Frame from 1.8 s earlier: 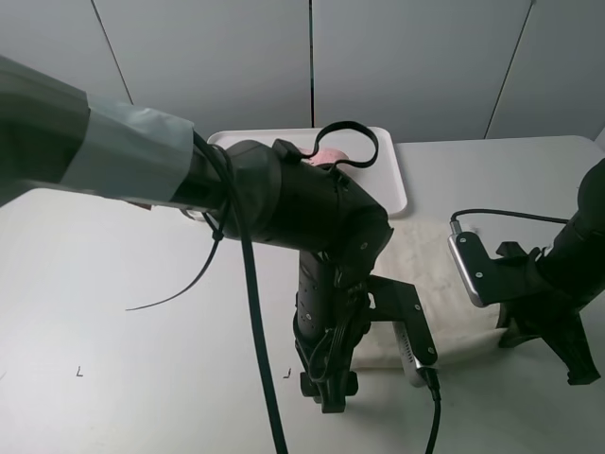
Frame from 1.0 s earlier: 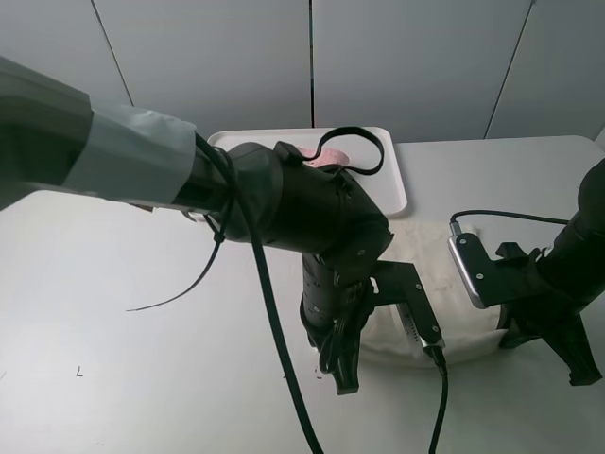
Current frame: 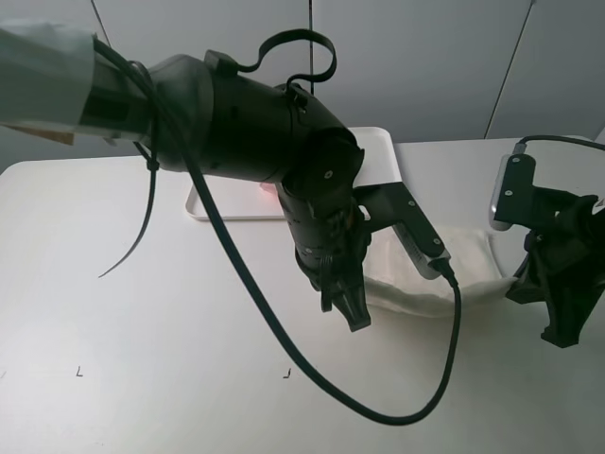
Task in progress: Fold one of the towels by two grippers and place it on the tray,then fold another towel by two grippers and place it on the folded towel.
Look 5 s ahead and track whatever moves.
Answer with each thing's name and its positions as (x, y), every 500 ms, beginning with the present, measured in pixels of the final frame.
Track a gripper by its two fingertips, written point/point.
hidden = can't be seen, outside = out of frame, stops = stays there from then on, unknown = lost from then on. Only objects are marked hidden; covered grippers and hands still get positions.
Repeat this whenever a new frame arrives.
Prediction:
cream towel: (413, 269) (414, 256) (415, 244) (416, 237) (414, 249) stops
left gripper: (323, 275)/(327, 271) (323, 253)/(327, 249) (323, 230)/(327, 227) (319, 211)/(327, 209) (301, 207)/(329, 208) (270, 210)/(325, 218) (267, 233)/(320, 240) (281, 237)/(331, 242) (280, 241)/(335, 246) (280, 245)/(335, 250) (281, 249)/(335, 255)
right gripper: (512, 278)/(506, 295) (503, 252)/(499, 265) (493, 225)/(493, 234) (481, 205)/(486, 212) (465, 211)/(492, 222) (488, 224)/(559, 223) (485, 238)/(554, 237) (479, 241)/(546, 240) (475, 244)/(540, 243) (468, 249)/(528, 251) (461, 255)/(517, 258)

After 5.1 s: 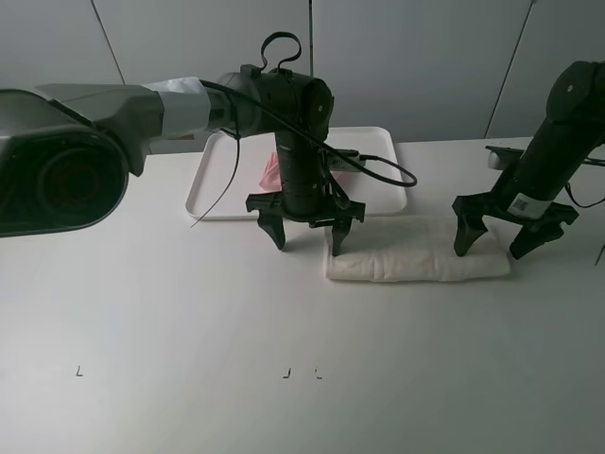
cream towel: (414, 249) (415, 248) (417, 248) (401, 245) (376, 242) (359, 240) (358, 240) (355, 241) (351, 241) (348, 241) (344, 243)
left gripper: (281, 250)/(335, 255) (281, 249)/(335, 255) (282, 249)/(335, 255) (281, 249)/(335, 255) (280, 249)/(334, 255) (274, 245)/(325, 248) (278, 216)/(330, 211) (279, 184)/(329, 173) (279, 151)/(329, 135) (280, 120)/(328, 98) (283, 119)/(331, 97)
right gripper: (459, 256)/(515, 259) (467, 252)/(501, 252) (474, 247)/(487, 244) (441, 229)/(446, 228) (386, 213)/(390, 217) (354, 209)/(358, 214) (355, 209)/(360, 214) (360, 209)/(380, 222) (365, 208)/(400, 229) (370, 210)/(419, 239) (363, 230)/(390, 248)

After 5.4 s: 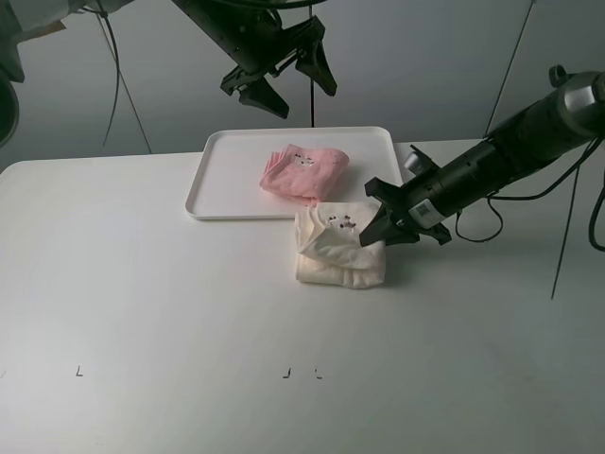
cream towel: (340, 245) (329, 200) (314, 146) (299, 97) (299, 124) (303, 150) (308, 155) stops
left gripper: (285, 118)/(334, 96) (266, 124)/(303, 106) (240, 134)/(260, 119) (217, 144)/(223, 131) (219, 146)/(225, 132) (219, 145)/(225, 131) (218, 144)/(223, 131) (182, 144)/(187, 128) (104, 149)/(110, 126) outside outside
right gripper: (360, 240)/(364, 246) (349, 190)/(353, 196) (334, 132)/(338, 139) (320, 81)/(323, 87) (315, 110)/(320, 116) (309, 137)/(325, 151) (320, 128)/(362, 153) (398, 118)/(438, 133) (509, 184)/(515, 206) (591, 246)/(595, 274) outside

